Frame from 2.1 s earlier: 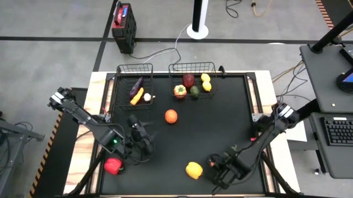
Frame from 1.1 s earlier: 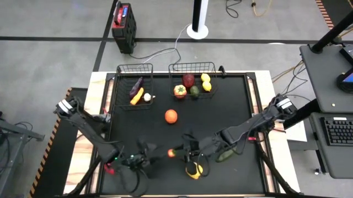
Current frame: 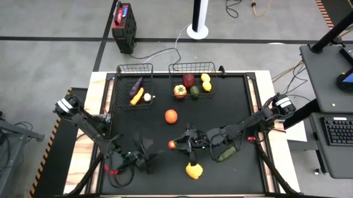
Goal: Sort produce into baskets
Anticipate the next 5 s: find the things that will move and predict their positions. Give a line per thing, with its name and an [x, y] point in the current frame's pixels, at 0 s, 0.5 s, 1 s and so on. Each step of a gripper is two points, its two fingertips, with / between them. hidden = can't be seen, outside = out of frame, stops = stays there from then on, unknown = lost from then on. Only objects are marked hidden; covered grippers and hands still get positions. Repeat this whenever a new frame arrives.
red strawberry: [172, 145] [172, 144] [172, 144] [172, 144] [172, 145] [168, 135] [156, 115] [143, 92] [148, 90] [152, 87] [170, 80]
left gripper: [153, 141]/[164, 151] [161, 138]/[170, 148] [165, 137]/[172, 148] [167, 139]/[172, 146] [169, 142]/[172, 146] [165, 133]/[168, 138] [154, 112]/[159, 117] [141, 91]/[145, 95] [146, 88]/[148, 92] [152, 85]/[152, 90] [170, 78]/[169, 83]
right gripper: [174, 141]/[174, 148] [173, 141]/[174, 147] [173, 141]/[174, 147] [173, 141]/[174, 147] [173, 139]/[173, 149] [176, 135]/[178, 148] [181, 133]/[181, 145] [181, 133]/[181, 145] [181, 133]/[181, 145] [181, 133]/[181, 146] [184, 133]/[182, 146]

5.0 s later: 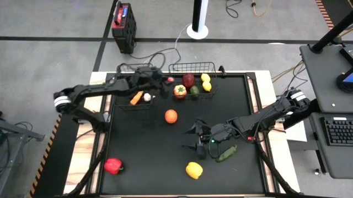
left gripper: [170, 78]/[169, 83] [176, 76]/[175, 81] [177, 75]/[175, 86] [168, 92]/[168, 102] [159, 108]/[162, 118] [154, 118]/[158, 128] [154, 117]/[158, 127] [154, 117]/[158, 128] [157, 120]/[161, 130] stops
right gripper: [184, 133]/[182, 146] [186, 132]/[183, 145] [185, 134]/[184, 147] [198, 140]/[196, 152] [211, 146]/[209, 158] [219, 150]/[217, 161] [221, 150]/[220, 162] [223, 150]/[224, 161] [221, 150]/[222, 160] [217, 148]/[215, 159] [220, 149]/[221, 160]

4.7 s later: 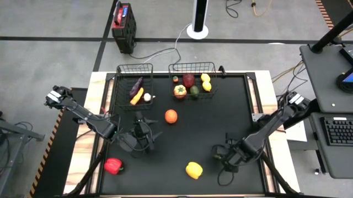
green cucumber: [224, 154] hidden hidden hidden [192, 146] [187, 146] [183, 145] [181, 144] [173, 133] [152, 105] [137, 87]
left gripper: [159, 121]/[163, 132] [159, 122]/[163, 132] [163, 125]/[166, 136] [167, 128]/[169, 141] [173, 133]/[174, 146] [178, 136]/[179, 150] [183, 138]/[183, 151] [184, 140]/[184, 148] [176, 130]/[177, 135] [151, 103]/[155, 107] [136, 84]/[140, 89]
right gripper: [217, 148]/[216, 160] [222, 150]/[224, 160] [212, 147]/[214, 156] [203, 144]/[203, 152] [192, 141]/[192, 148] [188, 141]/[188, 148] [184, 140]/[184, 147] [182, 139]/[182, 148] [189, 131]/[190, 146] [195, 127]/[195, 143] [195, 127]/[194, 143]

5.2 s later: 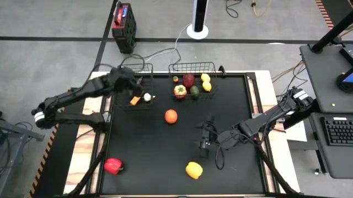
left gripper: [134, 81]/[137, 86] [132, 82]/[136, 86] [130, 82]/[135, 87] [128, 83]/[134, 87] [139, 82]/[144, 91] [142, 106]/[146, 115] [145, 121]/[148, 131] [147, 134]/[150, 145] [153, 144]/[155, 157] [162, 155]/[164, 169] [165, 158]/[166, 172]
right gripper: [195, 127]/[194, 142] [195, 126]/[194, 142] [195, 126]/[194, 142] [195, 125]/[194, 142] [194, 125]/[195, 141] [194, 124]/[195, 142] [193, 130]/[196, 147] [193, 139]/[197, 154] [193, 154]/[197, 168] [191, 157]/[196, 171] [190, 162]/[195, 175]

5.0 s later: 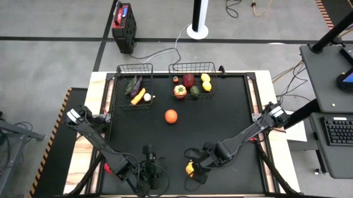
yellow bell pepper: [194, 170] hidden hidden hidden hidden hidden [167, 153] [168, 155] [170, 152] stops
left gripper: [165, 158]/[166, 172] [165, 157]/[166, 172] [165, 157]/[166, 171] [164, 157]/[166, 171] [159, 153]/[162, 165] [145, 142]/[151, 153] [145, 142]/[147, 154] [154, 146]/[154, 158] [160, 144]/[163, 162] [164, 144]/[165, 162] [166, 144]/[167, 161]
right gripper: [190, 162]/[195, 175] [190, 163]/[195, 177] [190, 163]/[195, 177] [191, 163]/[195, 177] [189, 161]/[193, 175] [177, 151]/[180, 165] [168, 145]/[170, 161] [170, 146]/[171, 163] [173, 144]/[174, 161] stops

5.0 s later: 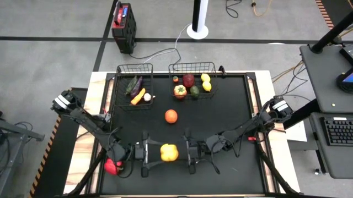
yellow bell pepper: [169, 152] [170, 150] [167, 139] [155, 106] [147, 83] [134, 79] [137, 81] [138, 81] [143, 80] stops
left gripper: [166, 144]/[167, 161] [166, 142]/[167, 158] [162, 132]/[166, 148] [148, 102]/[157, 113] [141, 79]/[149, 91] [133, 74]/[138, 86] [133, 78]/[140, 86] [135, 78]/[141, 86] [133, 79]/[145, 89] [138, 83]/[144, 95] [141, 106]/[146, 118]
right gripper: [173, 144]/[173, 161] [173, 140]/[174, 159] [176, 134]/[177, 155] [182, 125]/[186, 147] [183, 124]/[187, 146] [185, 122]/[186, 143] [185, 122]/[186, 142] [185, 122]/[186, 142] [185, 122]/[186, 142] [186, 123]/[188, 143] [184, 120]/[185, 139]

